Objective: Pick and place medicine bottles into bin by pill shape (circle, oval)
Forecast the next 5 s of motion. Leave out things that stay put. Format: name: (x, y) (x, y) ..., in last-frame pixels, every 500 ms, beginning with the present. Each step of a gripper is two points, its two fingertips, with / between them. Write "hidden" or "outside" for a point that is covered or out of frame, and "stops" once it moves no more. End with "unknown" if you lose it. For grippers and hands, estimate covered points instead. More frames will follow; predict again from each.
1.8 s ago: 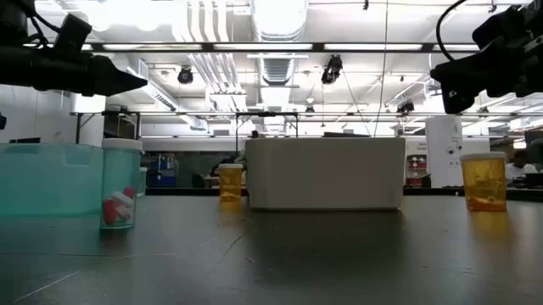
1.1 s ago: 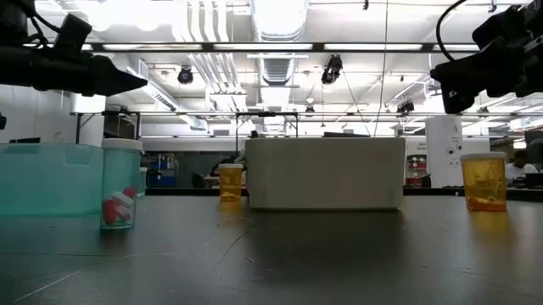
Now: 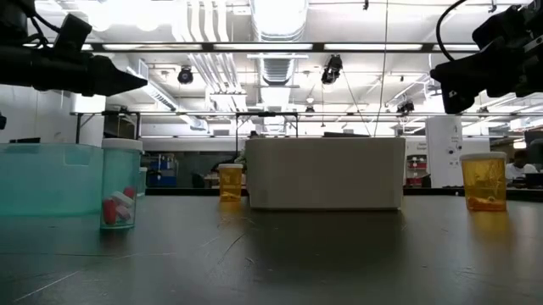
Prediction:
left gripper: (148, 82)/(148, 81) (148, 82)/(148, 81) (148, 82)/(148, 81) (148, 82)/(148, 81) (148, 82)/(148, 81) (148, 82)/(148, 81) (148, 79)/(148, 80) (147, 65)/(142, 80) (145, 54)/(145, 73) (142, 32)/(144, 51) (139, 22)/(141, 40)
right gripper: (429, 73)/(432, 75) (429, 73)/(432, 75) (429, 73)/(432, 75) (429, 73)/(432, 75) (430, 74)/(432, 76) (428, 73)/(431, 73) (417, 55)/(422, 47) (421, 33)/(425, 25) (408, 15)/(412, 11) (360, 10)/(364, 8) (291, 36)/(294, 38)

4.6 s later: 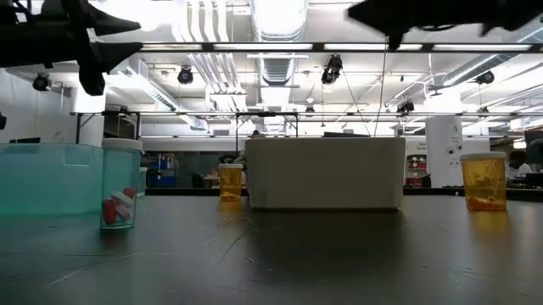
amber pill bottle with white cap: (230, 182) (230, 182) (230, 182) (230, 182) (230, 182) (230, 182) (230, 182) (230, 182) (230, 182) (229, 182) (218, 168)
left gripper: (141, 25)/(143, 45) (139, 21)/(141, 39) (126, 0)/(126, 18) (119, 0)/(121, 13) (113, 0)/(117, 8) stops
right gripper: (347, 12)/(350, 10) (277, 42)/(280, 45) (253, 73)/(257, 76) (240, 90)/(250, 93) (228, 107)/(242, 111) (216, 125)/(235, 128) (214, 138)/(237, 141) (213, 151)/(240, 155) (212, 165)/(242, 166) (213, 174)/(242, 172) (204, 157)/(231, 157)

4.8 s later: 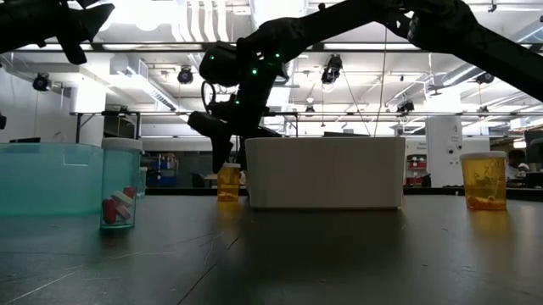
amber pill bottle with white cap: (228, 182) (202, 146) (175, 111) (148, 88) (120, 117) (92, 146) (75, 181) (49, 194) (44, 194) stops
left gripper: (109, 0)/(115, 7) (109, 0)/(116, 6) (110, 0)/(117, 4) (110, 0)/(117, 3) (110, 0)/(117, 3) (109, 0)/(116, 3) (109, 0)/(116, 3) (111, 0)/(118, 4) (115, 0)/(124, 8) (142, 7)/(147, 27) (148, 60)/(149, 73)
right gripper: (215, 174)/(241, 171) (188, 133)/(216, 135) (162, 93)/(191, 100) (135, 67)/(166, 77) (108, 99)/(139, 104) (81, 131)/(111, 131) (82, 133)/(115, 139) (126, 91)/(148, 102) (198, 84)/(210, 89) (242, 63)/(251, 70) (276, 58)/(283, 65)

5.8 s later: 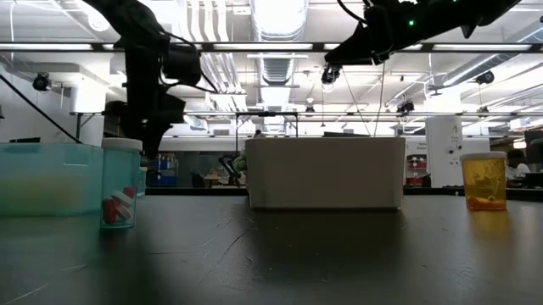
teal pill bottle with white cap: (137, 182) (137, 182) (137, 182) (141, 175) (174, 143) (235, 103) (286, 137) hidden hidden hidden hidden
left gripper: (151, 159)/(143, 156) (150, 168)/(140, 164) (146, 176)/(136, 173) (149, 168)/(141, 166) (178, 135)/(173, 134) (236, 93)/(230, 93) (288, 128)/(281, 126) (290, 157)/(283, 155) (297, 160)/(284, 155) (304, 119)/(291, 121) (266, 79)/(256, 78)

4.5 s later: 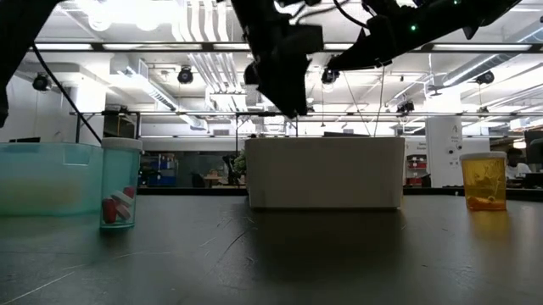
amber pill bottle with white cap: hidden hidden hidden hidden hidden hidden hidden hidden hidden (344, 142) (319, 77)
left gripper: (305, 116)/(292, 119) (264, 77)/(254, 75) (223, 38)/(216, 31) (198, 21)/(192, 14) (184, 20)/(179, 16) (171, 19)/(165, 17) (177, 23)/(171, 22) (185, 22)/(180, 22) (188, 10)/(190, 21) (194, 15)/(198, 33) (190, 11)/(199, 36)
right gripper: (327, 64)/(331, 69) (327, 64)/(333, 72) (327, 64)/(336, 75) (329, 78)/(342, 89) (331, 103)/(351, 110) (333, 128)/(360, 131) (336, 163)/(370, 164) (337, 171)/(370, 172) (337, 172)/(360, 174) (338, 144)/(356, 142) (315, 64)/(335, 78)

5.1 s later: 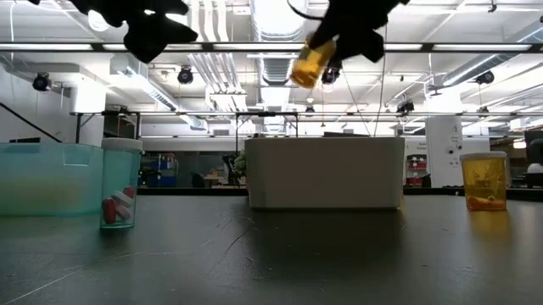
amber pill bottle with white cap: (313, 61) (268, 46) (249, 25) hidden hidden hidden hidden hidden hidden (243, 15) (266, 76)
left gripper: (189, 9)/(199, 36) (204, 32)/(217, 61) (221, 20)/(233, 58) (228, 13)/(237, 38) (235, 6)/(241, 17) (238, 0)/(240, 0) (240, 0)/(245, 0) (245, 0)/(253, 0) (244, 0)/(251, 2) (237, 0)/(242, 12) (238, 1)/(243, 19)
right gripper: (309, 46)/(329, 64) (266, 27)/(288, 48) (252, 5)/(266, 32) (256, 3)/(267, 21) (260, 1)/(268, 9) (270, 0)/(277, 1) (251, 0)/(260, 0) (239, 0)/(247, 0) (236, 0)/(242, 0) (238, 15)/(235, 14) (260, 75)/(258, 72)

